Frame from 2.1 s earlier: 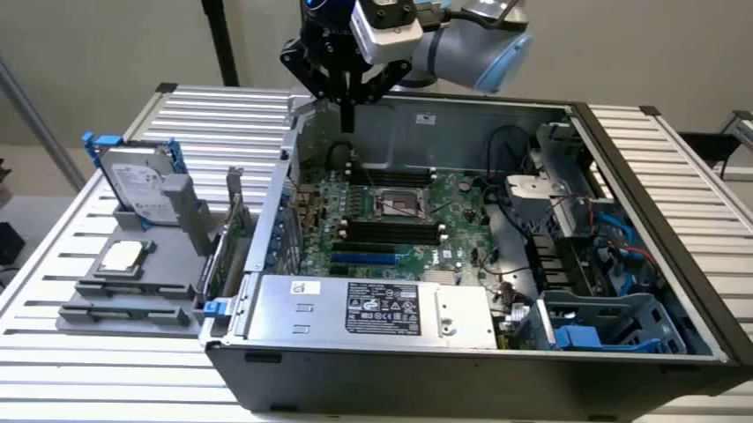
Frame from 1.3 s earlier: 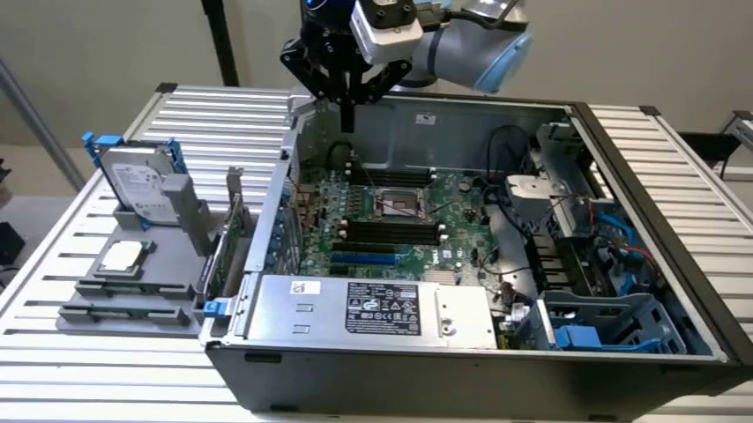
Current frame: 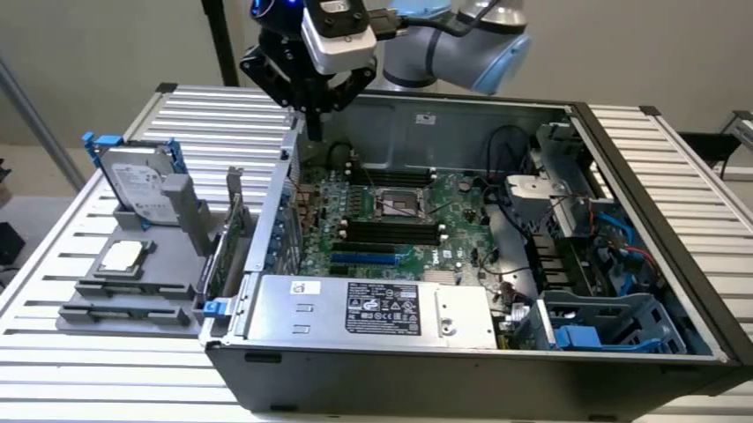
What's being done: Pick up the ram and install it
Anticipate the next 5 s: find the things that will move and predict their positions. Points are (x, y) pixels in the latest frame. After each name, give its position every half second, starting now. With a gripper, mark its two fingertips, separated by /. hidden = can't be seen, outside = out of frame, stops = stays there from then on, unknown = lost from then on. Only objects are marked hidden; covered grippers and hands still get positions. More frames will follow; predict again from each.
gripper: (319, 136)/(319, 136) (298, 140)/(297, 140) (277, 143)/(276, 143) (256, 147)/(255, 147) (235, 152)/(234, 152) (214, 156)/(214, 156) (196, 163)/(196, 163) (182, 173)/(181, 173) (166, 183)/(166, 183) (151, 193)/(150, 193) (133, 202)/(133, 202)

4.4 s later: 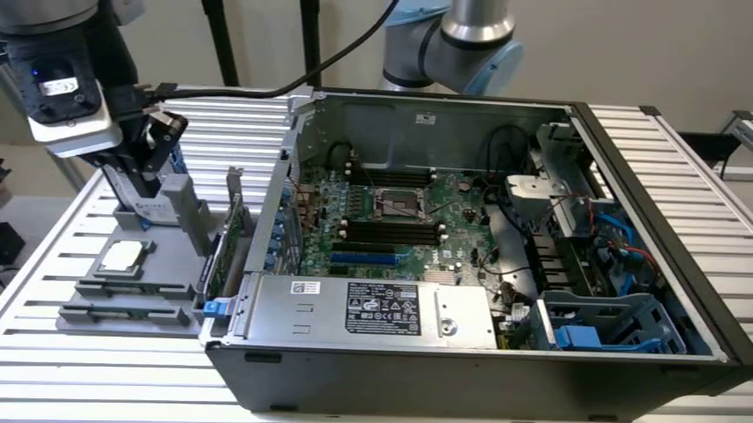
gripper: (154, 191)/(153, 191) (137, 201)/(136, 201) (120, 209)/(119, 209) (101, 217)/(100, 217) (80, 223)/(79, 223) (70, 226)/(70, 226) stops

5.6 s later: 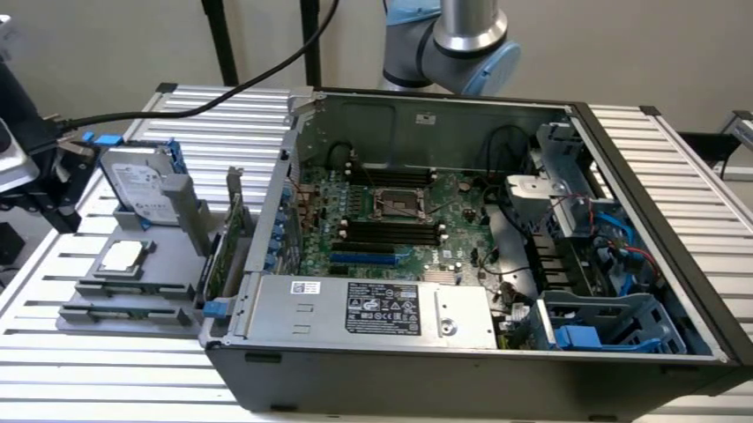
gripper: (71, 227)/(70, 227) (71, 228)/(70, 228) (72, 229)/(71, 230) (72, 231)/(72, 231) (73, 232)/(72, 232) (73, 234)/(72, 234) (73, 235)/(72, 236) (73, 237)/(72, 237) stops

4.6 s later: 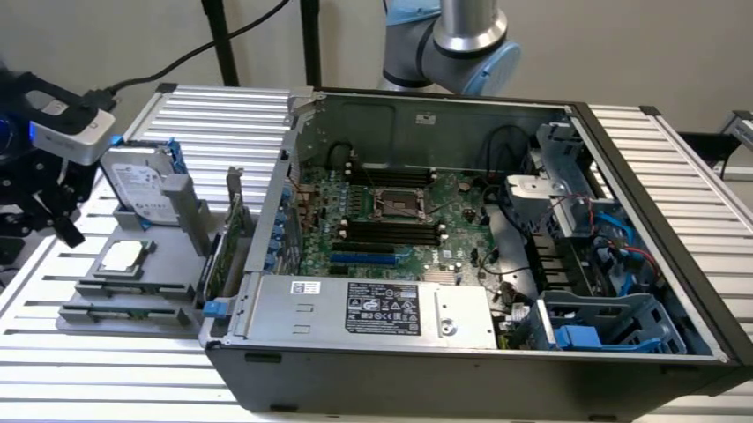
gripper: (73, 241)/(72, 242) (73, 243)/(73, 243) (75, 245)/(74, 245) (77, 247)/(77, 247) (80, 248)/(80, 249) (82, 250)/(82, 250) (84, 251)/(84, 252) (83, 255)/(83, 256) (82, 259)/(81, 260) (84, 257)/(80, 263) (87, 252)/(76, 268)

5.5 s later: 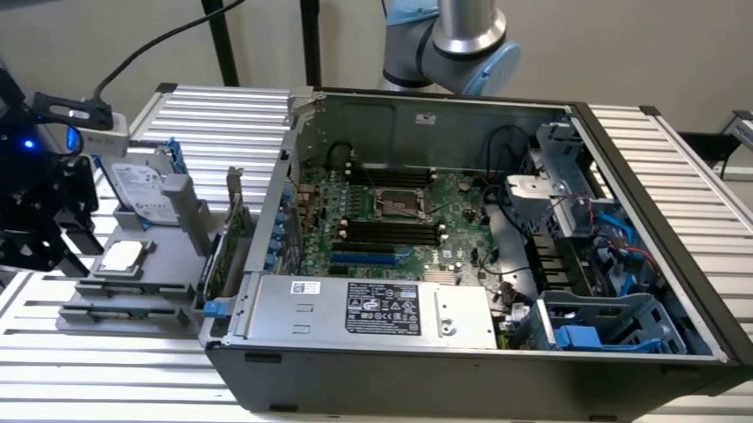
gripper: (92, 254)/(78, 275) (97, 259)/(84, 280) (104, 264)/(91, 285) (108, 269)/(96, 290) (113, 275)/(100, 295) (114, 283)/(102, 304) (116, 291)/(105, 312) (120, 296)/(108, 317) stops

